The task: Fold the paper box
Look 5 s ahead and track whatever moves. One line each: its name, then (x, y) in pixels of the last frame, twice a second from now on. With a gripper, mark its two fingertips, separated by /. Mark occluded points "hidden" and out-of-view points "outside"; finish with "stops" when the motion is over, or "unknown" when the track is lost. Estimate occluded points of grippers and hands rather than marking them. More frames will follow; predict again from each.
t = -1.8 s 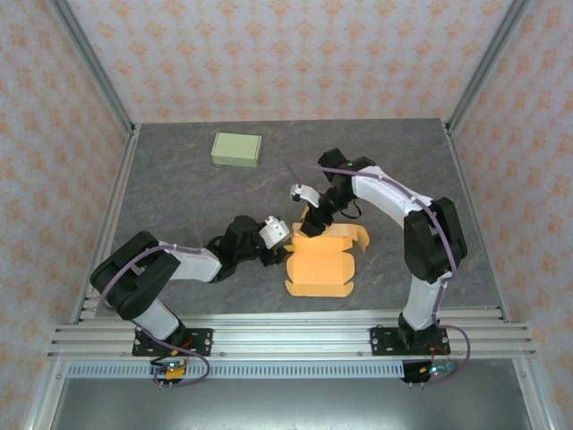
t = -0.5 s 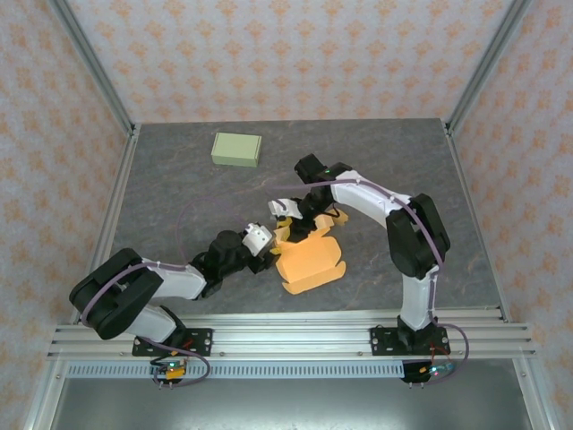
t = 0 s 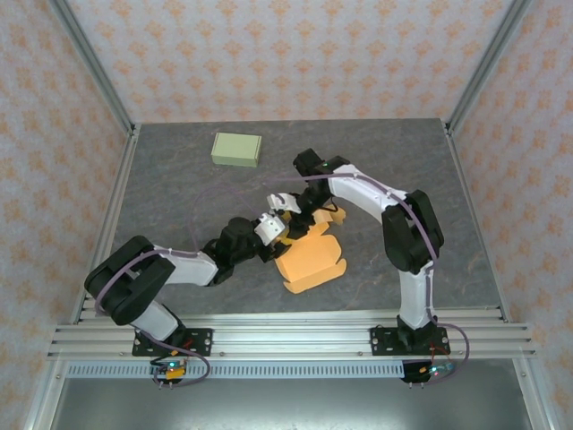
orange paper box: (311, 251) (320, 249) (321, 247) (321, 245) (321, 243) (322, 240) (325, 234) (321, 229) (322, 225) (320, 220) (319, 219)
robot's left gripper: (279, 223)/(290, 238) (286, 228)/(293, 238) (293, 225)/(299, 234) (289, 225)/(295, 233) (286, 225)/(293, 233) (287, 225)/(294, 232) (293, 223)/(300, 229) (291, 219)/(299, 224) (290, 217)/(298, 221) (285, 212)/(294, 216) (286, 213)/(295, 217)
robot's right gripper: (283, 238)/(277, 224) (301, 226)/(298, 209) (325, 209)/(334, 193) (371, 186)/(385, 182) (340, 212)/(349, 201) (330, 217)/(335, 208) (325, 198)/(332, 192) (328, 189)/(331, 187) (326, 192)/(337, 184) (328, 200)/(340, 189) (323, 189)/(327, 186)

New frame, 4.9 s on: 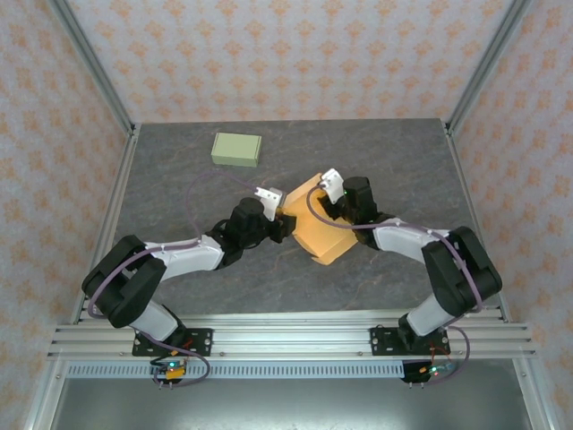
orange paper box: (320, 219) (317, 216) (318, 218) (320, 234) (327, 235) (340, 219) (333, 207) (330, 198) (329, 195) (322, 211) (315, 228)
robot's left gripper: (286, 213)/(295, 217) (286, 212)/(295, 215) (279, 212)/(288, 216) (288, 222)/(297, 229) (289, 223)/(297, 230) (301, 213)/(310, 216) (297, 215)/(305, 212) (300, 213)/(308, 210) (285, 215)/(308, 208) (236, 201)/(265, 194) (252, 212)/(277, 209)
robot's right gripper: (323, 194)/(332, 187) (320, 188)/(333, 181) (331, 188)/(348, 178) (323, 181)/(345, 179) (329, 197)/(349, 196) (355, 165)/(383, 176) (368, 184)/(388, 211) (350, 211)/(357, 220) (352, 192)/(353, 192) (334, 200)/(335, 199) (321, 200)/(335, 177)

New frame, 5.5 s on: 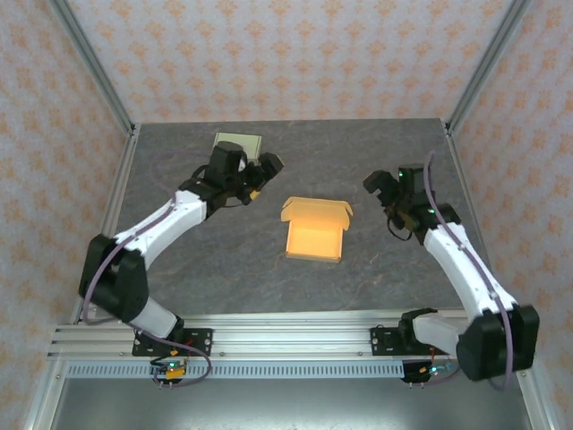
orange paper box: (315, 228) (321, 232) (316, 237) (315, 236) (315, 236) (316, 241) stops
robot's left gripper: (261, 188)/(280, 168) (291, 222)/(305, 196) (289, 221)/(302, 194) (270, 233)/(282, 207) (280, 231)/(291, 209) (284, 225)/(295, 204) (293, 232)/(304, 211) (260, 229)/(284, 209) (242, 260)/(269, 254) (272, 251)/(296, 254) (280, 237)/(294, 238)
robot's right gripper: (371, 182)/(390, 207) (343, 192)/(350, 220) (337, 193)/(346, 224) (336, 203)/(345, 231) (335, 201)/(349, 230) (335, 207)/(351, 229) (332, 212)/(342, 233) (344, 199)/(364, 220) (363, 232)/(386, 244) (340, 228)/(359, 231) (334, 222)/(349, 223)

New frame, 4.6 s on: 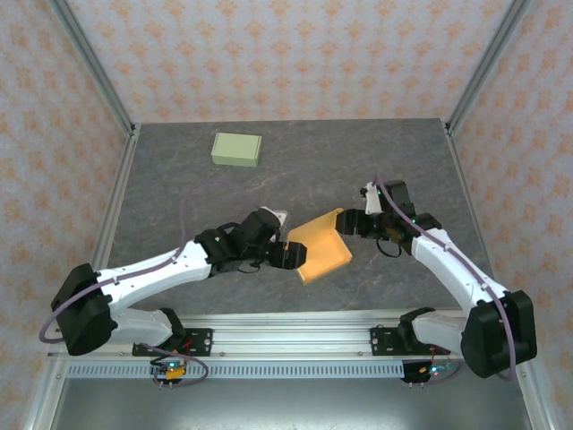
orange paper box: (318, 246) (318, 244) (314, 241) (309, 234) (310, 221) (312, 210) (305, 208) (296, 196) (294, 198) stops
robot's left gripper: (280, 250)/(303, 254) (280, 237)/(291, 238) (283, 230)/(287, 230) (271, 217)/(271, 217) (275, 200)/(275, 200) (281, 194)/(281, 194) (274, 190)/(280, 192) (266, 190)/(278, 193) (247, 186)/(263, 188) (266, 185)/(268, 185) (274, 193)/(274, 193)
robot's right gripper: (338, 223)/(356, 225) (333, 223)/(347, 223) (332, 217)/(341, 217) (323, 219)/(328, 220) (318, 213)/(334, 213) (328, 201)/(341, 200) (328, 192)/(332, 191) (326, 193)/(326, 193) (325, 193)/(326, 193) (324, 193)/(324, 193) (321, 195)/(321, 195)

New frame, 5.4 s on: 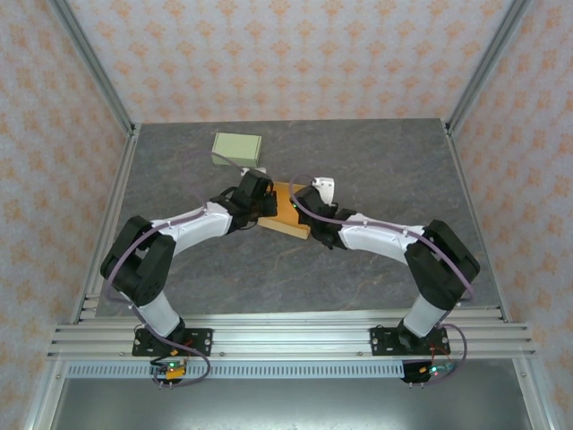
orange paper box: (286, 209) (286, 211) (290, 212) (295, 213) (297, 215) (294, 221) (293, 224) (291, 227) stops
robot's left gripper: (270, 202)/(270, 202) (268, 211)/(268, 211) (268, 215)/(268, 215) (268, 216)/(268, 216) (268, 216)/(269, 216) (263, 218)/(277, 218) (248, 214)/(270, 214) (227, 189)/(251, 184) (244, 211)/(265, 208) (258, 212)/(275, 210) (258, 219)/(274, 215)
robot's right gripper: (315, 205)/(315, 205) (308, 206)/(312, 206) (308, 219)/(319, 221) (324, 213)/(339, 221) (324, 180)/(339, 196) (322, 212)/(340, 219) (326, 199)/(347, 204) (299, 211)/(321, 207) (302, 227)/(323, 219) (323, 203)/(349, 205) (308, 219)/(327, 234)

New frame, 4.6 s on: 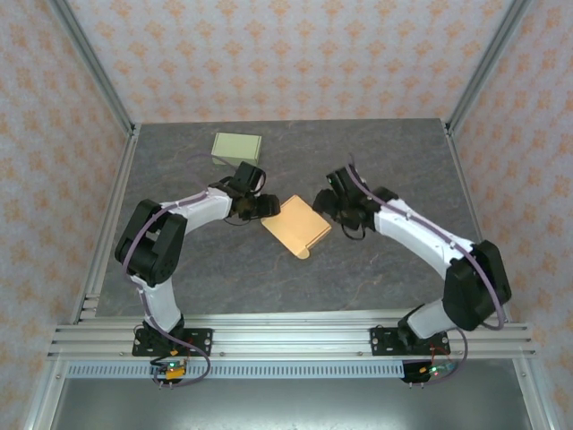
robot's left gripper: (259, 213)/(275, 210) (255, 226)/(271, 221) (269, 242)/(286, 238) (265, 240)/(279, 237) (265, 236)/(271, 234) (272, 231)/(276, 229) (269, 231)/(271, 230) (266, 231)/(268, 230) (246, 223)/(260, 217) (254, 217)/(273, 235) (262, 222)/(274, 245)
robot's right gripper: (321, 205)/(344, 216) (304, 218)/(322, 232) (299, 200)/(318, 209) (321, 209)/(340, 219) (319, 217)/(332, 228) (317, 220)/(331, 232) (315, 219)/(329, 232) (303, 215)/(314, 228) (303, 212)/(309, 221) (312, 205)/(315, 217) (313, 210)/(317, 222)

